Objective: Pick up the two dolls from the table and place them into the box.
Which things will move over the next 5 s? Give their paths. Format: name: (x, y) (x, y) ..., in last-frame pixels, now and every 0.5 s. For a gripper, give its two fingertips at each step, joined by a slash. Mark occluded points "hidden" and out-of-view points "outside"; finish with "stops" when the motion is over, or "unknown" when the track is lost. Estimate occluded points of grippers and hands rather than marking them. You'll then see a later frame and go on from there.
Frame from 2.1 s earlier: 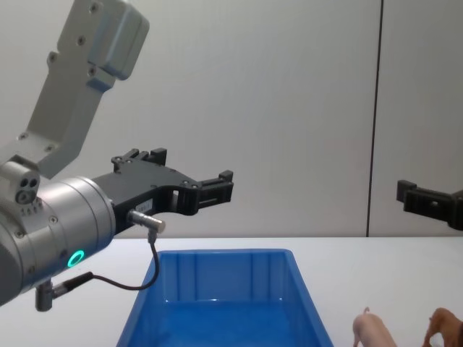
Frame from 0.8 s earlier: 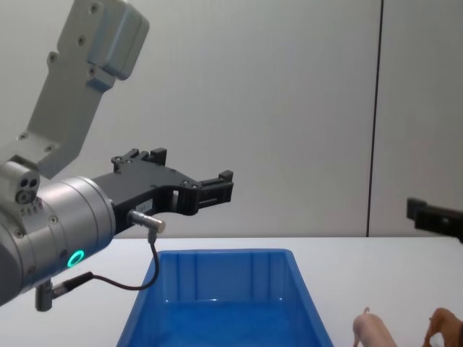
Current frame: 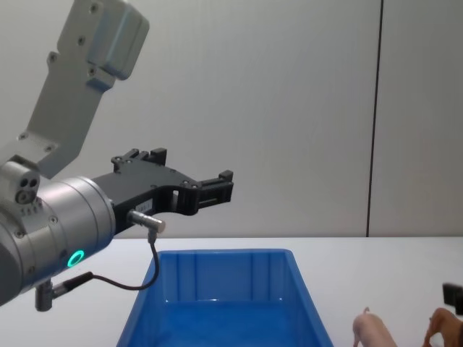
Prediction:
brown toy lion: (449, 330) (449, 330) (448, 330) (430, 279) (398, 247) (312, 292) (234, 332) (217, 338) stops
right gripper: (449, 293)/(462, 276) (447, 337)/(462, 320) (454, 346)/(462, 335) (427, 291)/(448, 280) (390, 245)/(422, 234) (314, 240)/(352, 227) (251, 237)/(298, 222) (283, 241)/(338, 223) (337, 260)/(394, 243) (362, 295)/(415, 282) (369, 332)/(416, 325)

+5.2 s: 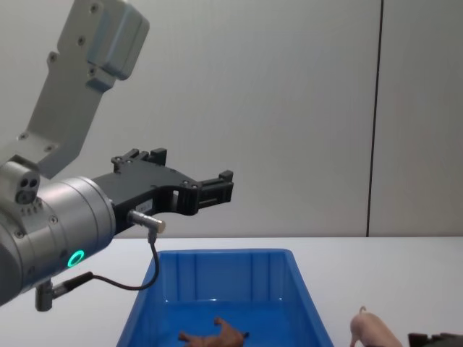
brown toy lion: (217, 338) (217, 338) (217, 338) (213, 337) (206, 335) (203, 336) stops
pink toy pig: (374, 332) (360, 288) (346, 245) (314, 252) (266, 323) (261, 337) (259, 343) stops
left gripper: (160, 156)/(227, 179) (160, 156)/(227, 179) (160, 156)/(227, 179) (160, 156)/(227, 179) (160, 156)/(227, 179) (160, 156)/(227, 179) (135, 170)/(205, 192) (94, 192)/(168, 213) (53, 215)/(132, 234) outside outside
right gripper: (372, 346)/(416, 342) (357, 303)/(396, 297) (343, 260)/(376, 252) (308, 233)/(342, 224) (261, 233)/(304, 223) (285, 240)/(336, 226) (305, 244)/(360, 229) (325, 246)/(379, 230) (344, 248)/(398, 232) (348, 249)/(403, 232) (349, 249)/(403, 233)

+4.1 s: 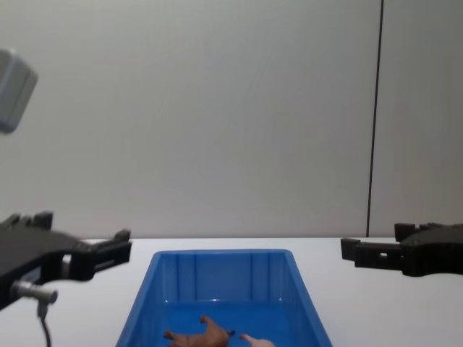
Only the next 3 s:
blue ball: hidden hidden hidden hidden (46, 340) (83, 273) (170, 301)
left gripper: (45, 220)/(124, 239) outside outside outside (27, 335)/(70, 343) (66, 269)/(105, 278) (145, 211)/(194, 225)

